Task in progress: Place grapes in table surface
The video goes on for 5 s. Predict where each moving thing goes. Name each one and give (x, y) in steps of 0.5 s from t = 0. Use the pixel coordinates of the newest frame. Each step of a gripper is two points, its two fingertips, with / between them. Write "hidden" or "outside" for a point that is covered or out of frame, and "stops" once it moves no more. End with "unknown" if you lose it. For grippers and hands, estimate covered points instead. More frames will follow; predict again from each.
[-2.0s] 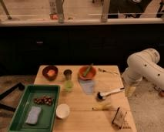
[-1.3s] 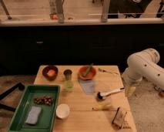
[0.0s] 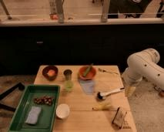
robot's right gripper: (127, 96)/(122, 78) (127, 96)/(122, 78) (124, 97)/(119, 79) (119, 99)/(113, 80) (113, 100)/(107, 81) (113, 100)/(107, 81) (110, 103)/(103, 83) (92, 110)/(84, 89) (75, 113)/(67, 92) (64, 113)/(56, 93) (65, 113)/(57, 92)

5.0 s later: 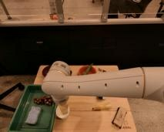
bunch of red grapes: (44, 101) (44, 101) (44, 101) (44, 101) (44, 101) (44, 101) (44, 101) (44, 101) (43, 101) (42, 100) (42, 95)
robot's right gripper: (65, 113)/(57, 92) (54, 114)/(49, 93) (44, 114)/(42, 93) (38, 115)/(38, 95) (36, 111)/(36, 93) (41, 107)/(41, 90) (44, 108)/(44, 92) (46, 106)/(45, 95) (45, 101)/(44, 99) (42, 98)/(42, 97) (41, 94)/(40, 93)

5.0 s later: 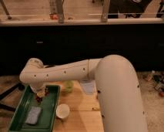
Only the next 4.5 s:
bunch of red grapes: (42, 95) (49, 90) (52, 89) (56, 89) (64, 89) (70, 91) (73, 93) (75, 94) (76, 94) (77, 94)
robot's right gripper: (41, 94)/(40, 93) (48, 88)/(48, 87) (51, 87)/(51, 86) (53, 87)/(53, 86) (62, 87)/(62, 86) (70, 89)/(69, 88) (72, 91)/(72, 90) (76, 92)/(76, 91) (77, 94)/(77, 91) (76, 99)/(77, 86)

